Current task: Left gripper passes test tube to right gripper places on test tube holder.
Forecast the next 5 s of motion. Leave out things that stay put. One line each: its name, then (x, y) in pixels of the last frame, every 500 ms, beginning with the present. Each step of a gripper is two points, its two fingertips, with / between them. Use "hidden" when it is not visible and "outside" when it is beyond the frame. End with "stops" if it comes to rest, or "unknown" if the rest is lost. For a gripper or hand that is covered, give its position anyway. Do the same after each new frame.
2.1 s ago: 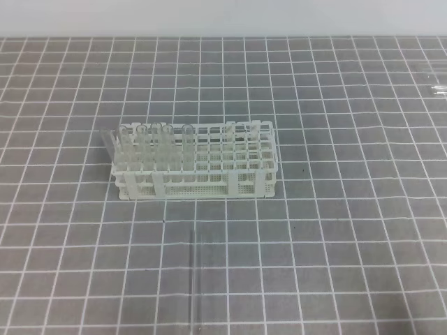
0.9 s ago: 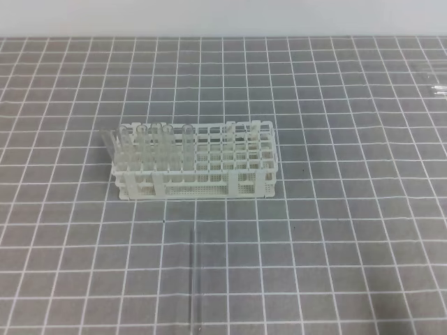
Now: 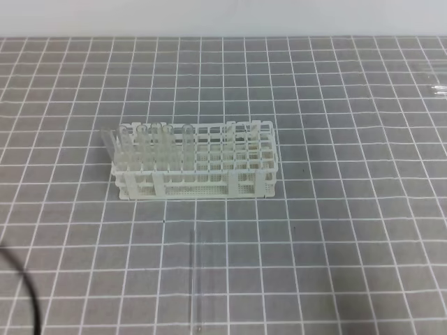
clear glass test tube: (196, 281) (196, 281) (196, 281) (196, 281) (196, 281) (196, 281) (196, 281) (201, 281) (212, 253) (173, 156) (159, 159)
left gripper: outside (49, 202)/(56, 248) (178, 262)/(201, 275) (180, 280)/(216, 297) (177, 287)/(224, 302) (175, 292)/(223, 305) (176, 301)/(220, 314) (191, 308)/(208, 314) (196, 281)/(210, 286) (152, 184)/(172, 195) (146, 187)/(164, 196)
right gripper: outside outside outside outside outside outside (444, 251)/(446, 244) (444, 251)/(446, 243) (441, 258)/(446, 246) (426, 265)/(432, 251) (339, 215)/(345, 201)

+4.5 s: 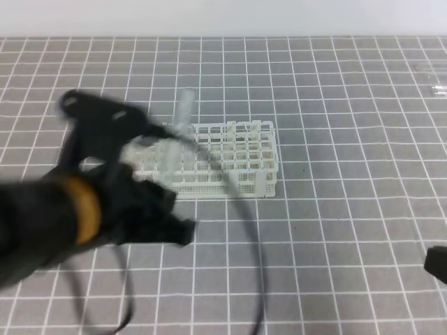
clear glass test tube: (173, 156) (159, 159) (144, 162) (163, 175) (186, 174) (198, 174) (206, 179) (213, 186) (215, 185) stops
left gripper: (152, 184)/(172, 195) (146, 187)/(164, 196) (139, 190)/(157, 198) (155, 199)/(172, 207) (178, 201)/(195, 210) (188, 203)/(205, 214) (195, 209)/(211, 221) (201, 216)/(217, 228) stops
right gripper: (426, 265)/(432, 251) (339, 215)/(345, 201) (251, 165)/(259, 151) (270, 155)/(284, 140) (242, 155)/(280, 132) (207, 141)/(251, 119) (187, 129)/(232, 110) (189, 126)/(232, 110) (192, 124)/(225, 112) (195, 123)/(218, 113) (193, 122)/(213, 114)

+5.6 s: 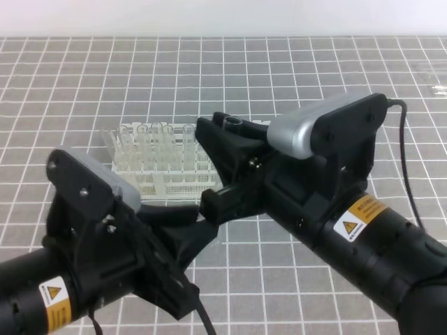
clear glass test tube: (223, 186) (232, 185) (256, 191) (266, 194) (266, 196) (266, 195) (289, 155) (254, 124) (208, 117) (215, 116) (205, 124)
left gripper: (196, 211)/(214, 226) (171, 190)/(209, 213) (127, 246)/(148, 269) (104, 303)/(118, 320) (100, 319)/(112, 330) (98, 317)/(110, 327) (97, 315)/(110, 325) stops
right gripper: (199, 124)/(217, 117) (203, 124)/(222, 115) (223, 129)/(242, 118) (230, 133)/(248, 121) (229, 135)/(247, 123) (229, 135)/(247, 123) (262, 97)/(282, 84) (235, 70)/(254, 60) (193, 68)/(208, 59) (203, 67)/(216, 60) (190, 77)/(203, 71)

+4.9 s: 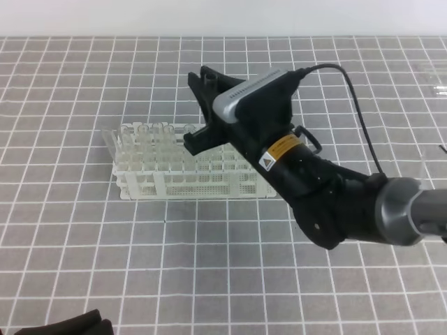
clear glass test tube: (206, 124) (202, 128) (201, 132) (200, 133) (200, 134) (199, 135) (200, 142) (201, 149) stops
right gripper: (191, 76)/(205, 70) (184, 80)/(196, 74) (182, 86)/(194, 80) (182, 87)/(193, 80) (180, 89)/(192, 82) (179, 89)/(191, 83) (195, 78)/(210, 69) (210, 67)/(230, 56) outside outside outside

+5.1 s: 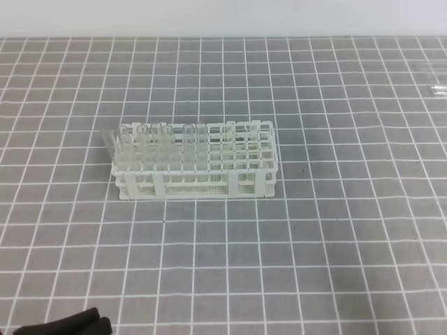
left gripper: (95, 311)/(108, 322) (93, 310)/(106, 320) (91, 307)/(104, 317) (78, 298)/(91, 307) (24, 262)/(41, 266) outside (2, 268)/(8, 315) (8, 281)/(25, 285) (8, 265)/(26, 271) outside outside

